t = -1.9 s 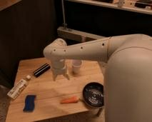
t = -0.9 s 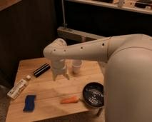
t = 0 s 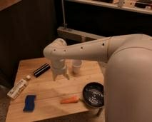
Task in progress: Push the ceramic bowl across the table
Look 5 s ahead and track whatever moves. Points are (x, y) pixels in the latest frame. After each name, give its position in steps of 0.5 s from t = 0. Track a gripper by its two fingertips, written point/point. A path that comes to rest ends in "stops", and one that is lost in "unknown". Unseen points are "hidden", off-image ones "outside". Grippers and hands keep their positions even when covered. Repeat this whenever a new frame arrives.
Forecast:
robot's right gripper: (54, 79)/(69, 78) (54, 79)/(69, 78) (54, 80)/(69, 78) (63, 77)/(77, 77) (77, 78)/(91, 80) (91, 80)/(104, 86) (91, 81)/(105, 86) (93, 80)/(107, 86) (108, 82)/(121, 90) (119, 93)/(123, 96) (114, 100)/(115, 101)

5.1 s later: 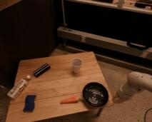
black ceramic bowl: (95, 95) (95, 95) (95, 95) (95, 95) (93, 94) (87, 90) (80, 87) (72, 85) (64, 83) (55, 81) (50, 78)
robot's right gripper: (112, 101)/(113, 102) (109, 101)/(110, 102) (111, 102)/(112, 103) (110, 102)/(111, 103) (106, 100)/(107, 101) (99, 93)/(100, 94) (91, 90)/(92, 90) (83, 87)/(84, 87) (73, 85)/(74, 85) (64, 87)/(65, 87) (58, 87)/(59, 87)

